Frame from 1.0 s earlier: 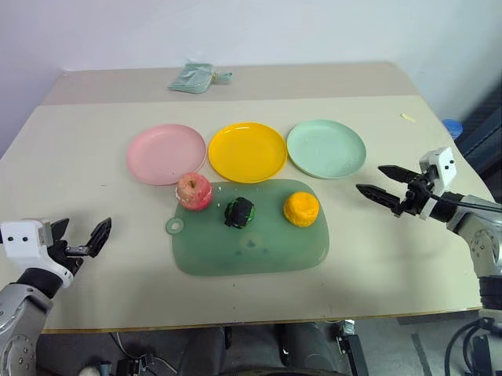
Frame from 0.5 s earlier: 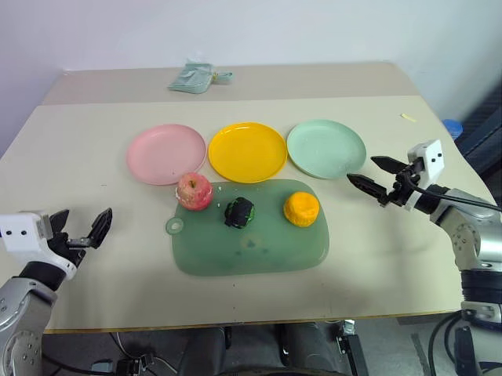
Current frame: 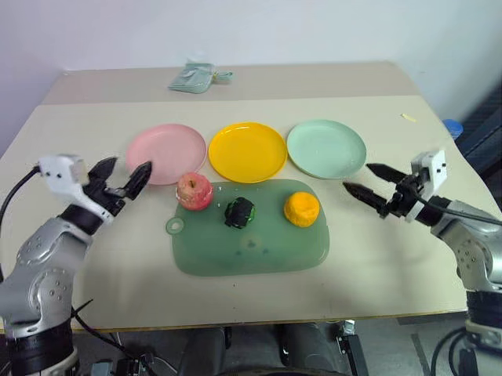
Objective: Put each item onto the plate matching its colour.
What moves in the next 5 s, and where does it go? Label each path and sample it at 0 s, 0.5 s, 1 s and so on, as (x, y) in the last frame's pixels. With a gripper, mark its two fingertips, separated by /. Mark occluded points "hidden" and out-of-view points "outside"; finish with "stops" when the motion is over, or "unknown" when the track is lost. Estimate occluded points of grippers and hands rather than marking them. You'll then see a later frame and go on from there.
red apple: (194, 192) (194, 192) (183, 180) (164, 159) (158, 150) stops
dark green toy pepper: (238, 212) (238, 212) (238, 212) (238, 212) (239, 212) (240, 210) (281, 185) (338, 157) (340, 155) stops
yellow-orange round toy food: (301, 208) (301, 208) (301, 208) (301, 208) (301, 208) (301, 208) (301, 208) (301, 208) (282, 187) (263, 166) (252, 153)
left gripper: (117, 157)/(151, 161) (174, 172)/(200, 191) (173, 162)/(199, 178) (151, 139)/(180, 147) (140, 144)/(171, 156) (167, 206)/(192, 232) (181, 208)/(206, 234) (197, 211)/(221, 237) (175, 210)/(203, 231) (153, 208)/(185, 225) (125, 212)/(160, 224)
right gripper: (343, 183)/(366, 164) (338, 202)/(358, 180) (322, 202)/(342, 177) (298, 198)/(318, 170) (255, 208)/(271, 179) (229, 217)/(237, 197) (256, 194)/(269, 174) (293, 172)/(313, 147) (288, 167)/(309, 142) (284, 161)/(305, 137) (311, 174)/(332, 150)

